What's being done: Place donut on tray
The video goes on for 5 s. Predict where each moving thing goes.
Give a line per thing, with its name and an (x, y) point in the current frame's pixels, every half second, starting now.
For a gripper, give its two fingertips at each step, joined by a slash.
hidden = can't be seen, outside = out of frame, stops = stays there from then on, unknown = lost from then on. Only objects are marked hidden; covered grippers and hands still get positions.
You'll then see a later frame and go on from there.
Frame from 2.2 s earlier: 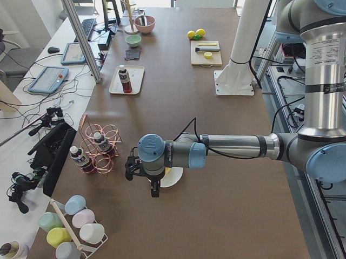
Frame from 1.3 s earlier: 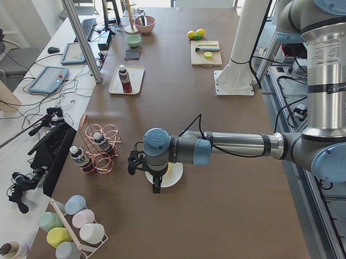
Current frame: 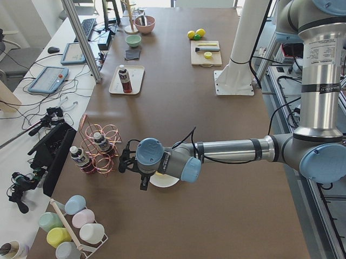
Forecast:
yellow glazed donut: (163, 168) (163, 168) (163, 168) (163, 166) (162, 164) (166, 161) (171, 153) (166, 121) (165, 95) (170, 81) (176, 67)
round white plate: (164, 172) (164, 172) (164, 172) (165, 170) (165, 166) (166, 163) (166, 155) (162, 122) (161, 96) (167, 81) (173, 67)
robot's left gripper: (144, 184)/(149, 164) (143, 181)/(150, 163) (142, 179)/(148, 163) (151, 192)/(158, 176) (160, 191)/(165, 178) (164, 185)/(164, 185) (158, 175)/(159, 175) (150, 141)/(150, 140) (160, 109)/(160, 109) (172, 82)/(172, 82) (177, 69)/(177, 69)
robot's right gripper: (174, 1)/outside (174, 1)/outside (174, 2)/outside (175, 2)/outside (175, 2)/outside (175, 2)/outside (174, 2)/outside (173, 2)/outside (170, 2)/outside (167, 8)/(167, 4) (165, 20)/(166, 18)

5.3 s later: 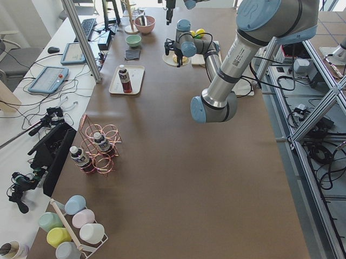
yellow glazed donut: (179, 58) (179, 56) (179, 54) (179, 53) (179, 53) (179, 53) (175, 54) (172, 54) (164, 57) (149, 63) (134, 70)
round white plate: (176, 59) (176, 57) (176, 55) (176, 54) (176, 54) (176, 54) (172, 54) (168, 54) (161, 56) (146, 63) (131, 69)
robot's left gripper: (178, 68)/(178, 67) (179, 66)/(179, 65) (178, 63)/(178, 63) (178, 63)/(178, 63) (178, 63)/(178, 63) (178, 63)/(178, 62) (177, 62)/(177, 60) (173, 66)/(173, 55) (167, 76)/(169, 65) (162, 86)/(166, 74) (161, 87)/(165, 75)
robot's right gripper: (167, 27)/(169, 25) (171, 39)/(174, 38) (175, 46)/(176, 45) (177, 48)/(178, 47) (177, 49)/(178, 49) (178, 50)/(178, 50) (178, 49)/(178, 49) (178, 49)/(178, 49) (167, 51)/(167, 51) (148, 57)/(149, 57) (136, 67)/(136, 67)

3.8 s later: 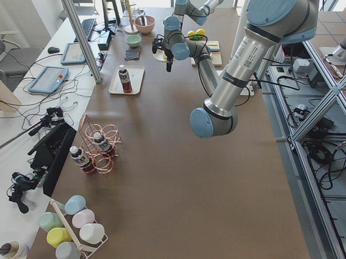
yellow glazed donut: (169, 54) (154, 61) (139, 67) (126, 73) (127, 75) stops
round white plate: (166, 54) (151, 61) (136, 67) (122, 73) (123, 75) stops
robot's left gripper: (169, 72)/(171, 61) (163, 83)/(167, 72) (161, 87)/(165, 75) (160, 87)/(164, 75) (160, 87)/(164, 75) (160, 87)/(164, 76) (154, 103)/(159, 91) (136, 137)/(145, 123) (130, 171)/(139, 154) (135, 191)/(143, 172) (140, 198)/(147, 179)
robot's right gripper: (172, 50)/(172, 50) (155, 54)/(155, 54) (139, 64)/(140, 64) (134, 71)/(134, 71) (134, 72)/(135, 72) (135, 68)/(140, 67) (140, 50)/(147, 47) (155, 25)/(159, 21) (165, 6)/(165, 1) (170, 1)/outside (171, 1)/outside

